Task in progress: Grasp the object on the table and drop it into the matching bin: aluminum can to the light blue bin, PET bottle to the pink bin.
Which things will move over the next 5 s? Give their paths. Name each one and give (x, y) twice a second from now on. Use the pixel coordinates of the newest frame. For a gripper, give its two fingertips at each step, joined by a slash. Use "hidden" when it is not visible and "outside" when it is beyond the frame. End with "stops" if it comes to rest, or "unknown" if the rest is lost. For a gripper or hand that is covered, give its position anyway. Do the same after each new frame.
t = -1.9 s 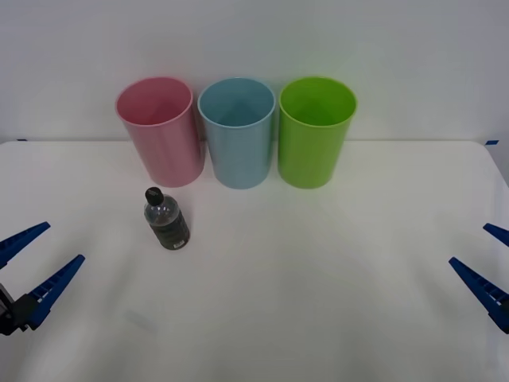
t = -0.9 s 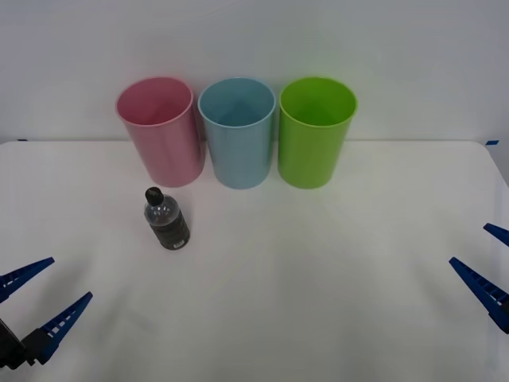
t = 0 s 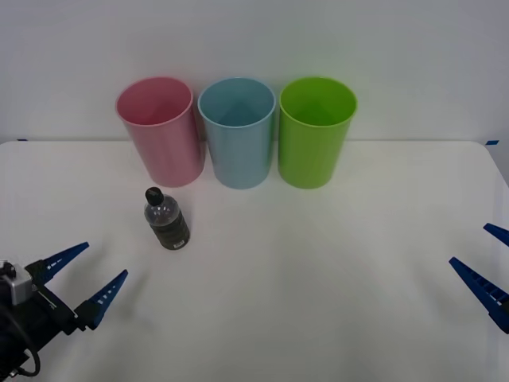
PET bottle with black cap and dark label: (167, 220) (167, 220) (167, 220) (167, 219) (166, 218) (165, 217) (164, 217) (147, 209) (107, 195) (84, 158) (66, 107)
robot's left gripper: (123, 273)/(87, 247) (145, 258)/(108, 236) (163, 242)/(127, 222) (179, 226)/(145, 208) (188, 220)/(154, 201) (187, 218)/(162, 204) (178, 213)/(170, 209) (162, 205)/(155, 201) (124, 192)/(116, 188) (105, 154)/(98, 151) (89, 103)/(82, 101)

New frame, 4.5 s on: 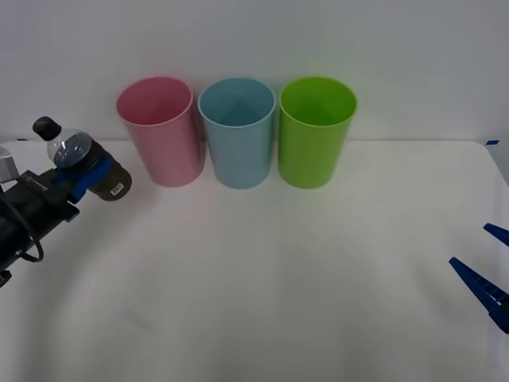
PET bottle with black cap and dark label: (85, 162) (67, 110) (72, 77) (91, 51) (115, 37) hidden hidden hidden hidden hidden hidden
robot's left gripper: (105, 157)/(99, 154) (90, 106)/(83, 104) (90, 70)/(82, 69) (110, 51)/(102, 49) (132, 34)/(123, 33) (146, 33)/(137, 32) (159, 35)/(132, 31) (165, 42)/(129, 36) (152, 60)/(117, 54) (127, 88)/(93, 79) (95, 137)/(66, 122)

